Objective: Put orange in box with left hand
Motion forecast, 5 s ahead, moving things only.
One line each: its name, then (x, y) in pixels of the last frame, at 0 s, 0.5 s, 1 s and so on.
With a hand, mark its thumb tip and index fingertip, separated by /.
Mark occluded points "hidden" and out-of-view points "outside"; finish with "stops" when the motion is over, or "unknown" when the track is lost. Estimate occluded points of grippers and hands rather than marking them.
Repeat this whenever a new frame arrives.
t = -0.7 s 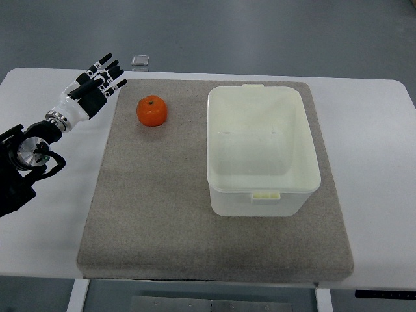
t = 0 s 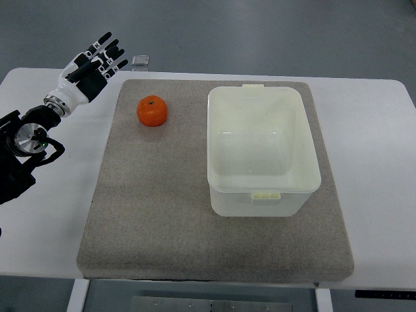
orange: (152, 111) (152, 111) (152, 111) (152, 111) (152, 112) (150, 97) (175, 71) (247, 106) (265, 132) (269, 140) (273, 134)
black and white robot hand: (101, 62)/(110, 33) (127, 89)/(137, 54) (152, 116)/(163, 75) (142, 131)/(166, 93) (144, 130)/(165, 97) (145, 113)/(163, 85) (167, 90)/(192, 58) (232, 123)/(268, 98) (248, 147)/(286, 126) (250, 151)/(294, 124) (247, 110)/(286, 60)

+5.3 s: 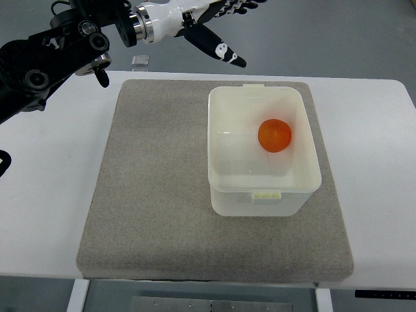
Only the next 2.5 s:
black and white robot hand: (245, 66)/(266, 0) (195, 36)/(175, 9) (161, 59)/(152, 26) (123, 59)/(132, 31) (105, 58)/(120, 34) (101, 59)/(117, 39)

